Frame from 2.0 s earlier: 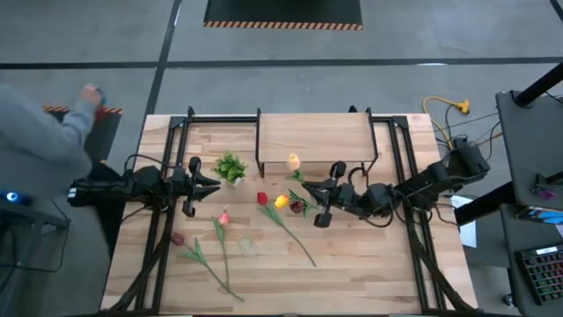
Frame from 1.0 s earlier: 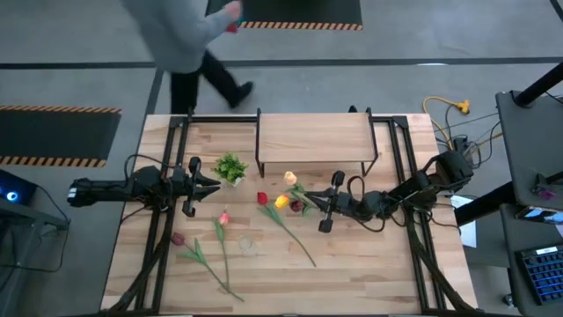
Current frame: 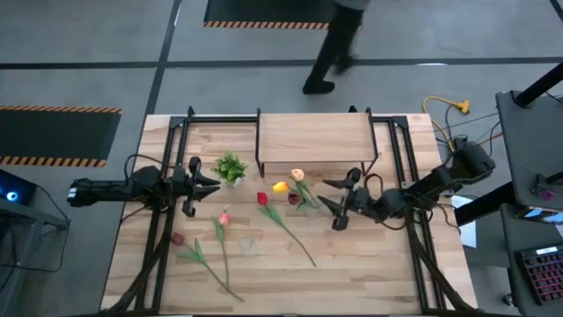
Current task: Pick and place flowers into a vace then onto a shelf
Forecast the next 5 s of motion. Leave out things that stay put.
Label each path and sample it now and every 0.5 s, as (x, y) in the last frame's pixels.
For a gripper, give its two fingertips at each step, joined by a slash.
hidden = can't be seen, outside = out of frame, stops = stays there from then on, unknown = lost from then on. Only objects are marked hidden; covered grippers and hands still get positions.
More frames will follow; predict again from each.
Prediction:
robot's right gripper: (318, 197)/(322, 183) (325, 215)/(330, 200) (316, 242)/(320, 225) (302, 264)/(307, 248) (292, 273)/(296, 258) (285, 260)/(289, 247) (274, 250)/(280, 238) (270, 235)/(276, 224) (276, 231)/(283, 221) (279, 236)/(285, 226) (284, 234)/(286, 232)

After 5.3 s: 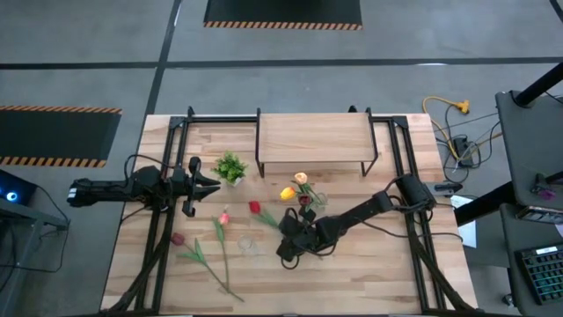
red tulip: (278, 225) (282, 236) (284, 244) (277, 247) (270, 249) (267, 249) (267, 248) (268, 246) (267, 241) (258, 229) (250, 223)
yellow tulip: (297, 196) (297, 196) (297, 196) (297, 196) (297, 196) (297, 196) (297, 196) (297, 196) (297, 196) (299, 188) (302, 179)
robot's left gripper: (220, 185)/(220, 188) (220, 185)/(220, 188) (220, 185)/(220, 188) (220, 185)/(220, 188) (220, 185)/(220, 188) (220, 185)/(220, 188) (220, 185)/(220, 188) (220, 184)/(219, 187) (218, 183)/(217, 194) (213, 187)/(208, 202) (228, 198)/(222, 213)
robot's right gripper: (287, 236)/(287, 236) (296, 245)/(296, 245) (295, 249)/(295, 249) (290, 253)/(290, 253) (281, 253)/(281, 253) (274, 257)/(274, 257) (263, 253)/(263, 253) (271, 254)/(271, 254) (279, 242)/(279, 242) (264, 227)/(264, 227) (259, 221)/(259, 221)

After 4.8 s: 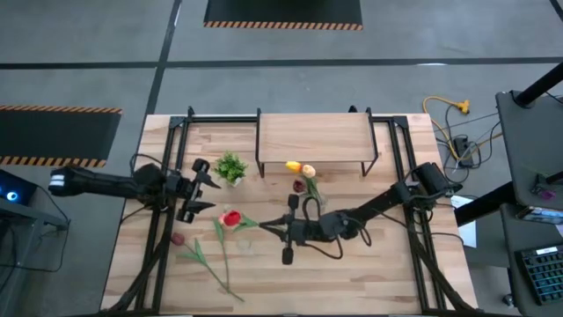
red tulip: (250, 224) (250, 221) (250, 223) (249, 222) (248, 221) (246, 218) (240, 209) (232, 203) (229, 197) (228, 195) (229, 188)
yellow tulip: (303, 178) (300, 181) (299, 183) (299, 183) (299, 183) (299, 186) stops
robot's left gripper: (223, 190)/(219, 204) (244, 211)/(236, 225) (264, 217)/(256, 231) (263, 225)/(256, 236) (261, 229)/(260, 229) (261, 224)/(261, 224) (250, 220)/(250, 220) (244, 207)/(244, 207) (241, 201)/(241, 201) (240, 198)/(240, 198) (241, 191)/(241, 191)
robot's right gripper: (259, 223)/(259, 223) (259, 223)/(259, 222) (260, 222)/(260, 222) (261, 220)/(261, 220) (261, 220)/(261, 220) (261, 226)/(263, 217) (269, 234)/(272, 220) (290, 278)/(289, 263) (312, 286)/(309, 279) (328, 246)/(327, 242) (337, 220)/(335, 216)

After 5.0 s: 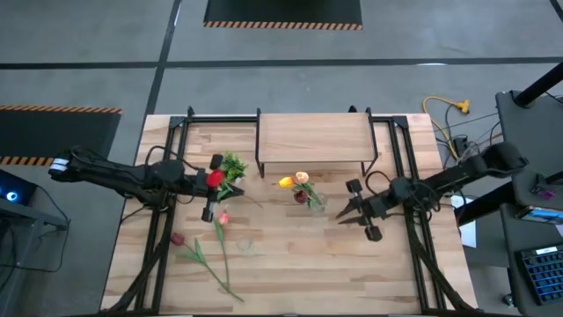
red tulip: (229, 188) (225, 181) (223, 178) (225, 180) (222, 197) (223, 203) (227, 209) stops
robot's left gripper: (241, 191)/(241, 191) (236, 181)/(236, 181) (234, 180)/(234, 180) (234, 180)/(234, 180) (229, 198)/(229, 198) (230, 202)/(230, 202) (234, 209)/(234, 209) stops
robot's right gripper: (337, 220)/(335, 216) (342, 197)/(341, 193) (340, 198)/(340, 194) (340, 198)/(339, 194) (339, 193)/(339, 189) (338, 187)/(338, 183) stops

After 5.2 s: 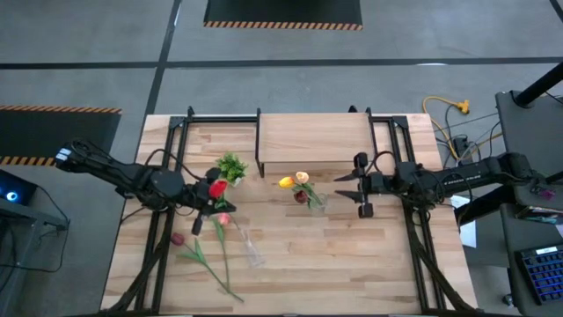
red tulip: (227, 210) (215, 188) (220, 184) (229, 180) (259, 177) stops
robot's left gripper: (233, 207)/(233, 207) (222, 183)/(222, 183) (220, 179)/(222, 188) (218, 172)/(219, 192) (230, 192)/(225, 213) (243, 207)/(247, 223) (247, 225)/(263, 228) (246, 233)/(264, 235) (234, 240)/(252, 241) (239, 242)/(256, 243) (248, 239)/(256, 240)

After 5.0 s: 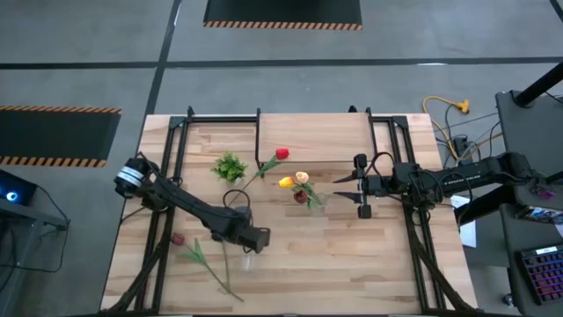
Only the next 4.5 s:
narrow clear glass vase: (248, 252) (258, 232) (267, 221) (269, 218) (270, 217) (274, 214) stops
robot's left gripper: (248, 239)/(256, 240) (267, 213)/(273, 220) (280, 202)/(284, 212) (277, 208)/(278, 218) (279, 212)/(280, 223) (282, 208)/(283, 219) (284, 210)/(285, 220) (281, 210)/(282, 221) stops
robot's right gripper: (333, 192)/(332, 183) (342, 187)/(341, 179) (363, 203)/(359, 196) stops

